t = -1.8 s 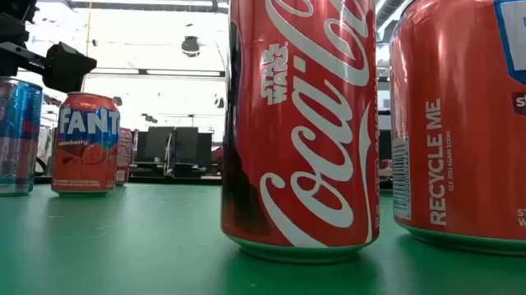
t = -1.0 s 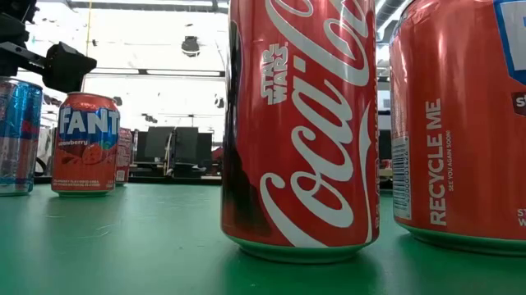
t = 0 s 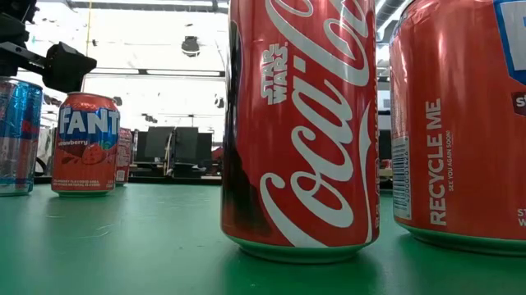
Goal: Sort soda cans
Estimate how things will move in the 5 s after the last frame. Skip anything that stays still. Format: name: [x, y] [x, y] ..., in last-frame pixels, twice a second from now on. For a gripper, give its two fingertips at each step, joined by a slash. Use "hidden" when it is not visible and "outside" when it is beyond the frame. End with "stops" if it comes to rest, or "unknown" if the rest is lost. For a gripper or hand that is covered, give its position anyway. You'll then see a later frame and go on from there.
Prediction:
robot's left gripper: [95, 62]/[26, 36] [94, 63]/[25, 34] [97, 19]/outside [104, 14]/outside [113, 31]/outside [127, 46]/outside outside [205, 5]/outside [194, 28]/[196, 29] [178, 43]/[172, 41] [167, 32]/[158, 26]
robot's right gripper: [422, 118]/[421, 120] [422, 118]/[421, 120] [421, 117]/[420, 119] [415, 66]/[413, 70] [407, 31]/[403, 35] outside outside outside/[291, 9] [275, 25]/[271, 33] [278, 19]/[267, 34] [287, 29]/[279, 47]

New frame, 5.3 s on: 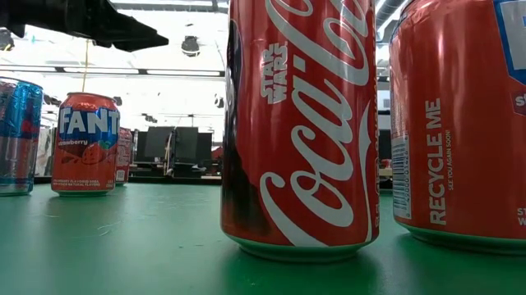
robot's right gripper: [279, 44]/[271, 59] [281, 61]/[271, 75] [286, 66]/[273, 78] [284, 69]/[273, 82] [282, 80]/[269, 94] [289, 94]/[275, 107] [281, 100]/[277, 108] [277, 105]/[283, 110] [286, 112]/[301, 116] [285, 108]/[303, 114] [307, 87]/[296, 92]

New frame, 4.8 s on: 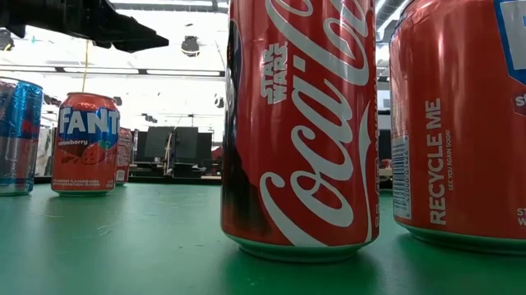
robot's left gripper: [168, 42]/[157, 36] [168, 42]/[157, 37] [168, 44]/[157, 38] [168, 45]/[157, 40] [168, 44]/[157, 39] [168, 44]/[157, 38] [168, 43]/[157, 38] [167, 48]/[158, 43] [166, 53]/[161, 48] [153, 87]/[142, 89] [141, 107]/[124, 111]
robot's right gripper: [298, 93]/[303, 96] [306, 89]/[292, 94] [301, 103]/[288, 109] [297, 115]/[286, 119] [294, 114]/[292, 119] [289, 112]/[296, 118] [286, 104]/[293, 111] [293, 89]/[286, 98] [301, 89]/[291, 97] [301, 88]/[290, 96] [300, 95]/[290, 102]

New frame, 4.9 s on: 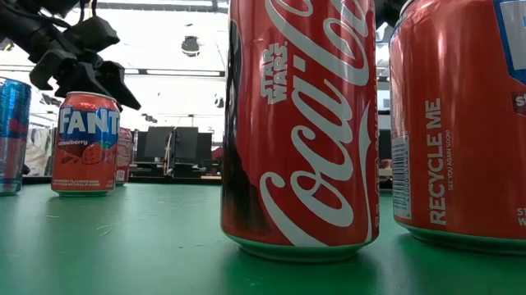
robot's left gripper: [140, 107]/[124, 112] [141, 107]/[124, 111] [141, 107]/[124, 112] [141, 107]/[124, 112] [141, 107]/[124, 112] [140, 107]/[123, 113] [142, 106]/[122, 108] [157, 60]/[158, 50] [154, 66]/[155, 53] stops
robot's right gripper: [300, 90]/[289, 98] [297, 101]/[286, 107] [294, 100]/[285, 107] [293, 105]/[287, 109] [290, 119]/[284, 123] [291, 117]/[284, 121] [293, 98]/[289, 104] [317, 73]/[313, 79] [302, 91]/[303, 93] [293, 111]/[294, 113] [290, 112]/[292, 114]

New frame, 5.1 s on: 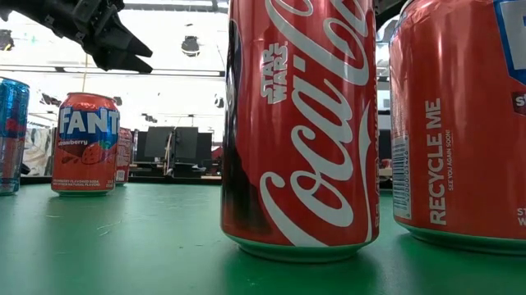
robot's right gripper: [291, 112]/[293, 115] [290, 118]/[292, 120] [291, 119]/[294, 121] [303, 72]/[305, 78] [348, 8]/[329, 36] [374, 19]/[350, 52] [344, 2]/[325, 35] [314, 49]/[305, 68] [312, 88]/[310, 95] [322, 92]/[322, 103] [318, 94]/[317, 106]

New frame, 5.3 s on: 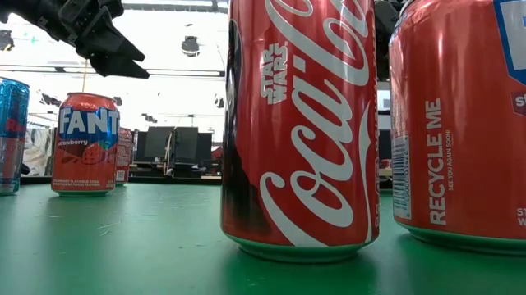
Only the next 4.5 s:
robot's left gripper: [149, 75]/[145, 61] [149, 75]/[145, 61] [149, 76]/[145, 61] [148, 77]/[144, 63] [146, 81]/[141, 68] stops
robot's right gripper: [318, 93]/[317, 105] [321, 103]/[320, 114] [321, 121]/[320, 128] [327, 91]/[326, 101] [325, 78]/[331, 82] [319, 117]/[327, 120] [323, 126]/[330, 128] [321, 124]/[331, 128] [323, 102]/[333, 107] [326, 58]/[331, 71]

